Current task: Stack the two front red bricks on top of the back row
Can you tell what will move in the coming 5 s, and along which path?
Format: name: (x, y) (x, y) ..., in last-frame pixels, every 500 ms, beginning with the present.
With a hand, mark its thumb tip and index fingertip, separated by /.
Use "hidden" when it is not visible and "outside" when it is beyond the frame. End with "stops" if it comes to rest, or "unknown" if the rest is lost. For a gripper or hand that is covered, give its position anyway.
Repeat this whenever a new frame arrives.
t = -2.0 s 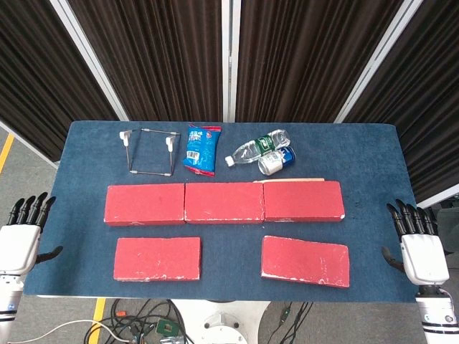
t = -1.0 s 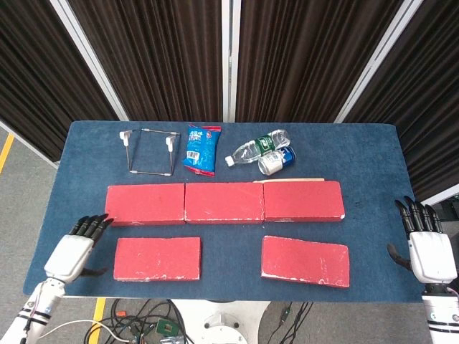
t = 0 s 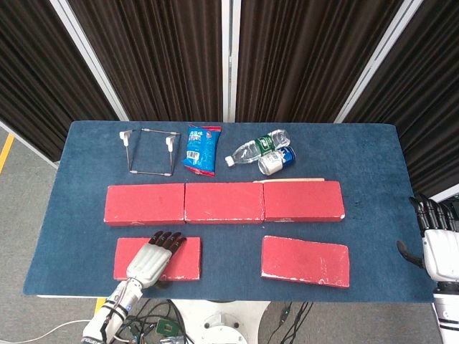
red brick: (158, 259) (158, 257) (158, 253) (159, 251) (163, 230) (170, 201) (173, 199) (178, 200) stops
left robot hand: (169, 285)/(186, 239) (164, 280)/(180, 232) (164, 277)/(177, 230) (165, 275)/(177, 227) (169, 254)/(183, 204) (178, 223)/(188, 176) (181, 221)/(192, 176) (184, 221)/(199, 175) stops
right robot hand: (398, 241)/(410, 198) (398, 241)/(411, 198) (400, 240)/(414, 197) (402, 239)/(417, 196) (404, 238)/(421, 194) (404, 236)/(422, 193) (407, 237)/(422, 193) stops

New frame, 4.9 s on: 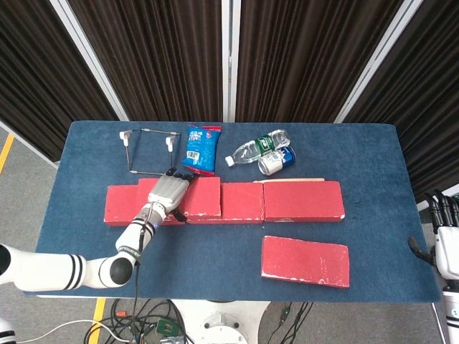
left robot hand: (186, 220)/(197, 174) (184, 221)/(197, 175) (184, 222)/(198, 175) (185, 222)/(199, 175) (186, 222)/(199, 174) (183, 223)/(201, 175) (151, 218)/(164, 166) (107, 227)/(110, 173) (86, 233)/(85, 179) (82, 236)/(80, 182) (74, 240)/(74, 186)
right robot hand: (410, 237)/(425, 193) (408, 238)/(424, 194) (407, 238)/(423, 194) (408, 238)/(423, 194) (409, 237)/(424, 194) (408, 238)/(423, 193) (382, 250)/(389, 200) (347, 276)/(335, 224) (324, 288)/(307, 237) (318, 285)/(304, 235) (314, 281)/(300, 233)

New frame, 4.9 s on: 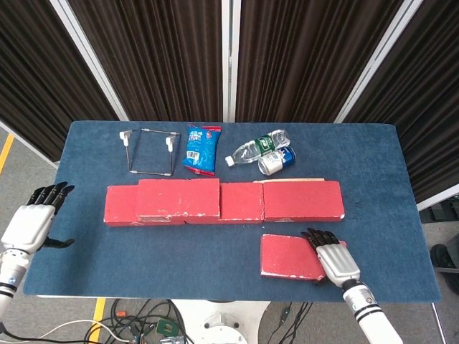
red brick: (304, 258) (303, 257) (303, 255) (303, 250) (304, 207) (287, 191) (278, 193) (272, 193) (267, 197) (263, 198) (260, 198)
left robot hand: (74, 240)/(74, 186) (74, 240)/(74, 186) (76, 242)/(76, 188) (77, 242)/(77, 188) (79, 244)/(79, 190) (79, 245)/(78, 191) (75, 244)/(73, 191) (75, 244)/(72, 192) (72, 244)/(70, 192) stops
right robot hand: (314, 282)/(301, 233) (311, 281)/(298, 232) (308, 279)/(296, 230) (310, 275)/(298, 225) (310, 232)/(295, 180) (295, 214)/(275, 166) (286, 214)/(268, 169) (279, 214)/(262, 169) (274, 217)/(257, 173) (270, 218)/(254, 173) (268, 218)/(252, 173)

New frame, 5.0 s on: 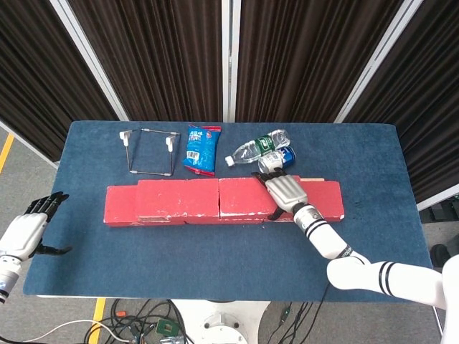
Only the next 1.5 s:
right robot hand: (268, 218)/(252, 173) (267, 218)/(251, 174) (269, 219)/(252, 174) (282, 214)/(266, 166)

